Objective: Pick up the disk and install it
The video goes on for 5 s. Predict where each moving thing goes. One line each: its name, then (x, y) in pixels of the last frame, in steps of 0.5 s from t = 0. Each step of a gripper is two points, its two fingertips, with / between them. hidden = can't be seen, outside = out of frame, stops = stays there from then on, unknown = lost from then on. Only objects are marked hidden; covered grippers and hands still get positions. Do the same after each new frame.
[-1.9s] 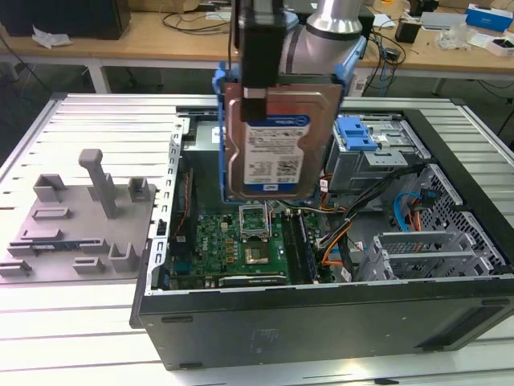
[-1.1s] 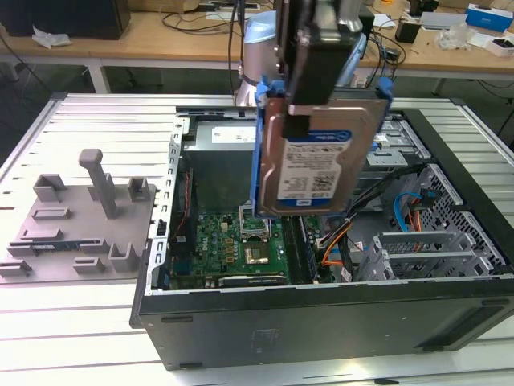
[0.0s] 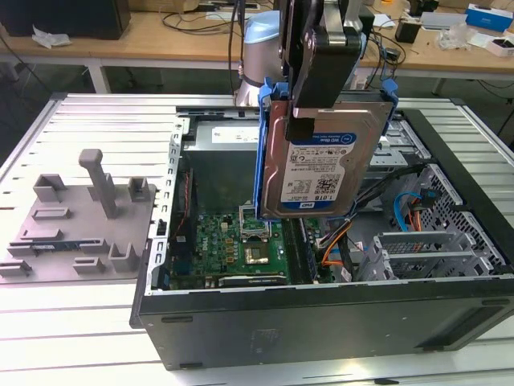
hard disk in blue caddy: (321, 156) (321, 156) (324, 155) (330, 154) (345, 158) (367, 162) (390, 166) (415, 168) (435, 170) (446, 169) (455, 167)
gripper: (293, 120)/(297, 137) (293, 120)/(298, 137) (297, 120)/(302, 138) (301, 119)/(306, 137) (320, 123)/(326, 141) (343, 128)/(351, 146) (368, 132)/(378, 150) (393, 134)/(405, 153) (417, 135)/(430, 154) (434, 135)/(448, 154) (438, 134)/(452, 153)

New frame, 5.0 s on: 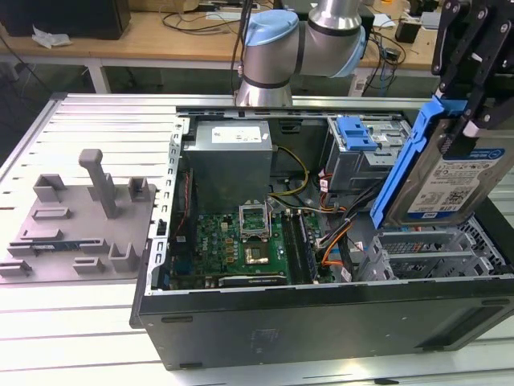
hard disk in blue caddy: (455, 167) (462, 168) (467, 170) (471, 171) (471, 171) (470, 173) (470, 175) (469, 176) (469, 177) (468, 179) (468, 182)
gripper: (438, 134)/(452, 153) (444, 135)/(458, 154) (452, 136)/(467, 155) (453, 138)/(467, 157) (453, 138)/(467, 157) (453, 140)/(467, 158) (453, 143)/(466, 161) (452, 144)/(466, 163) (452, 145)/(466, 164) (451, 147)/(465, 166) (450, 150)/(464, 169)

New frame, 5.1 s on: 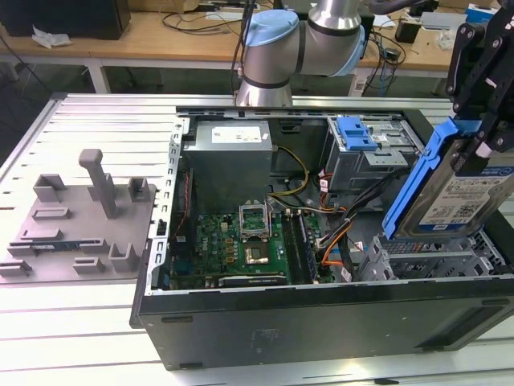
hard disk in blue caddy: (467, 183) (467, 184) (467, 186) (466, 188) (464, 192) (461, 196) (458, 202) (455, 207) (449, 216) (442, 227) (422, 252)
gripper: (450, 150)/(464, 169) (450, 153)/(464, 172) (450, 155)/(464, 174) (450, 157)/(463, 177) (448, 161)/(461, 180) (445, 166)/(458, 185) (442, 172)/(454, 191) (438, 179)/(450, 198) (434, 187)/(445, 206) (428, 198)/(439, 217) (425, 199)/(438, 223)

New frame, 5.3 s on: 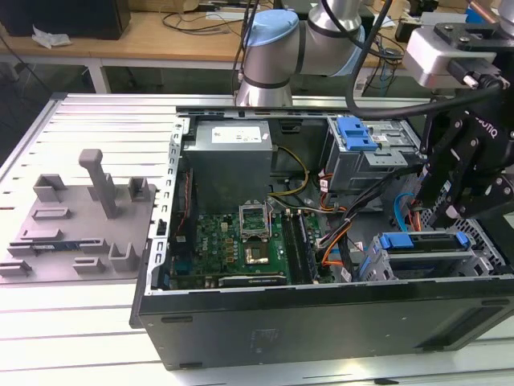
gripper: (425, 199)/(438, 224) (425, 199)/(438, 224) (425, 199)/(438, 224) (425, 199)/(438, 224) (421, 194)/(435, 217) (423, 199)/(439, 220) (427, 204)/(444, 222) (419, 195)/(436, 212) (408, 175)/(422, 188) (403, 173)/(415, 186) (400, 167)/(411, 178)

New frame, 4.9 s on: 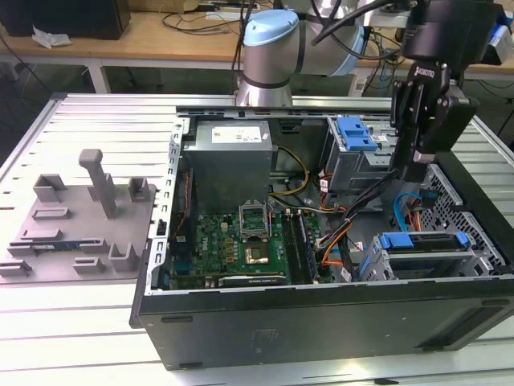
gripper: (401, 168)/(412, 180) (405, 162)/(416, 172) (425, 164)/(438, 173) (433, 174)/(446, 183) (427, 180)/(438, 190) (427, 182)/(438, 191) stops

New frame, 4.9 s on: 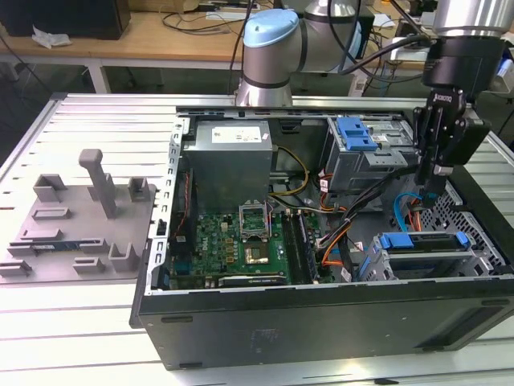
gripper: (425, 185)/(434, 191) (427, 188)/(436, 194) (427, 189)/(436, 196) (426, 190)/(435, 197) (435, 194)/(437, 196) (436, 199)/(439, 202) (440, 200)/(443, 203) (439, 201)/(442, 203) (438, 200)/(440, 203) (439, 205)/(441, 208) (439, 205)/(442, 209)

